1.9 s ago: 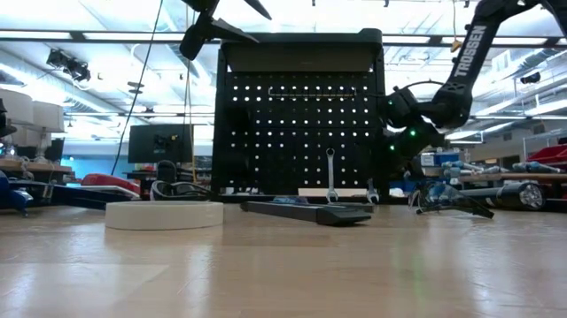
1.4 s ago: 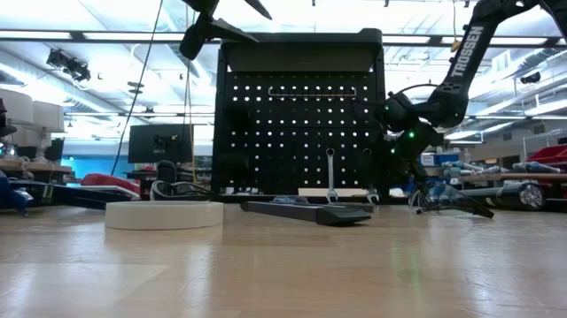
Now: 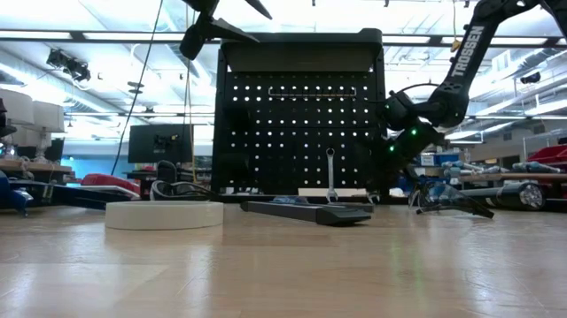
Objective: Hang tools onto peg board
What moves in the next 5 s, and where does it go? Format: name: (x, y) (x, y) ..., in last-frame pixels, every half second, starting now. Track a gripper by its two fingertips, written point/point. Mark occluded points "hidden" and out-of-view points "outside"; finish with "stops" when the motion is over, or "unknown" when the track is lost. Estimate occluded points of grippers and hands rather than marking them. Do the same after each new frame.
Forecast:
robot's right gripper: (358, 184)/(368, 187) (355, 182)/(372, 187) (354, 177)/(368, 183) (363, 178)/(381, 183) (357, 180)/(374, 184) (360, 181)/(376, 184) (358, 187)/(372, 190) (360, 190)/(370, 191) (362, 188)/(364, 189) (362, 186)/(364, 186) (360, 182)/(362, 183)

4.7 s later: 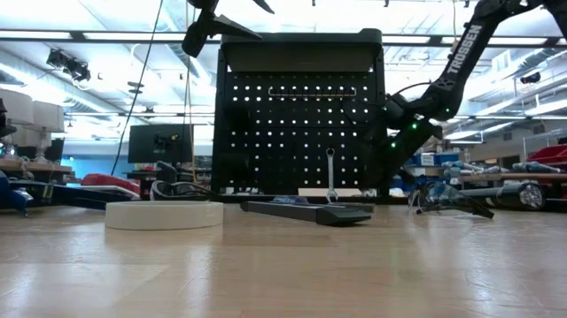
silver combination wrench: (369, 171) (368, 169) (367, 165) (372, 161) (382, 157) (388, 146) (380, 173) (391, 212) stops
robot's left gripper: (261, 36)/(273, 12) (261, 36)/(273, 12) (260, 36)/(273, 12) (260, 37)/(272, 13) (259, 38)/(271, 15) (257, 39)/(270, 17) (259, 42)/(272, 20) (309, 85)/(324, 65) (330, 132)/(350, 127) (321, 162)/(339, 156) (334, 122)/(353, 118)
robot's right gripper: (361, 184)/(363, 185) (359, 181)/(361, 182) (358, 175)/(359, 177) (360, 176)/(361, 178) (375, 171)/(376, 172) (383, 150)/(384, 152) (383, 151)/(386, 164) (383, 94)/(384, 114) (398, 55)/(400, 71) (399, 51)/(401, 64) (398, 52)/(400, 64)

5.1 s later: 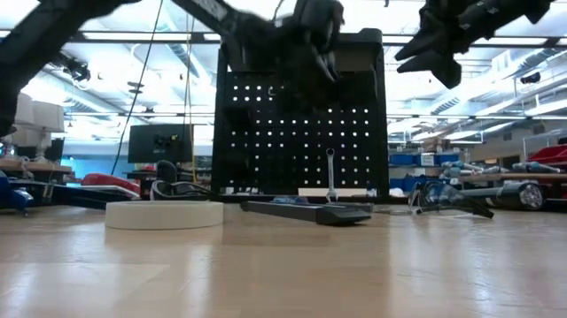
robot's left gripper: (328, 112)/(347, 108) (282, 64)/(302, 61) (219, 34)/(238, 34) (185, 8)/(198, 5) (181, 2)/outside outside outside outside stops
robot's right gripper: (397, 52)/(399, 64) (340, 37)/(342, 47) (318, 46)/(322, 56) (281, 28)/(283, 32) (261, 50)/(263, 54) (263, 95)/(275, 106) (280, 121)/(301, 134) (290, 132)/(310, 146) (325, 149)/(347, 154) (321, 165)/(342, 171) (316, 177)/(337, 182)

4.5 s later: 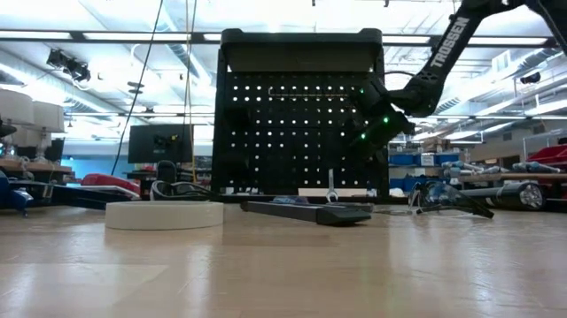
robot's right gripper: (321, 165)/(342, 171) (316, 177)/(337, 182) (318, 174)/(340, 179) (319, 177)/(340, 182) (320, 181)/(339, 186) (327, 183)/(334, 184) (324, 176)/(325, 177) (321, 178)/(327, 181) (326, 173)/(339, 178) (327, 173)/(340, 176) (317, 181)/(331, 183)

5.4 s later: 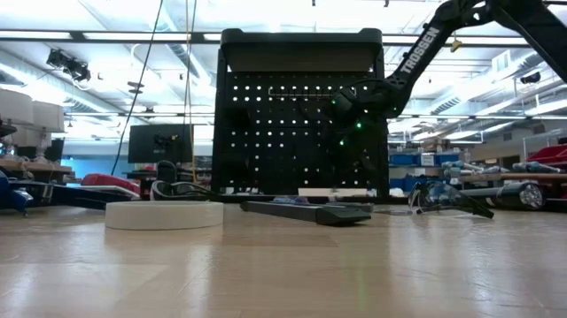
robot's left gripper: outside outside outside outside outside outside outside outside outside outside (173, 6)/outside
robot's right gripper: (319, 181)/(329, 183) (319, 179)/(331, 180) (320, 182)/(338, 184) (323, 177)/(345, 180) (324, 181)/(341, 184) (329, 183)/(333, 183) (330, 186)/(331, 186) (324, 180)/(338, 182) (328, 180)/(335, 181) (328, 180)/(329, 180) (335, 173)/(335, 173)

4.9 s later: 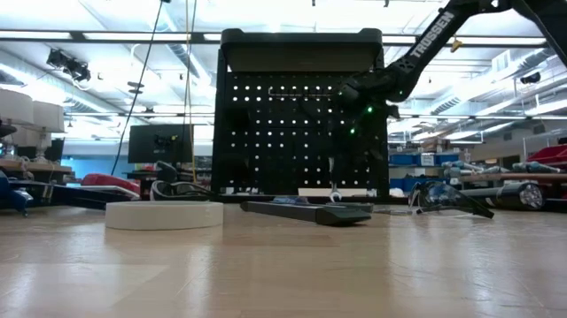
robot's left gripper: outside (169, 36)/(177, 24) (155, 68)/(163, 59) (154, 81)/(162, 72) (161, 109)/(168, 100) (205, 100)/(212, 91) (212, 117)/(219, 112) (228, 118)/(235, 112) (229, 118)/(237, 112) (232, 115)/(239, 109) (233, 113)/(240, 108)
robot's right gripper: (332, 177)/(332, 177) (329, 168)/(336, 171) (330, 173)/(344, 179) (322, 168)/(336, 172) (310, 134)/(323, 140) (331, 135)/(344, 141) (341, 145)/(349, 141) (339, 141)/(344, 135) (323, 158)/(331, 154) (328, 171)/(337, 168) (328, 175)/(338, 175)

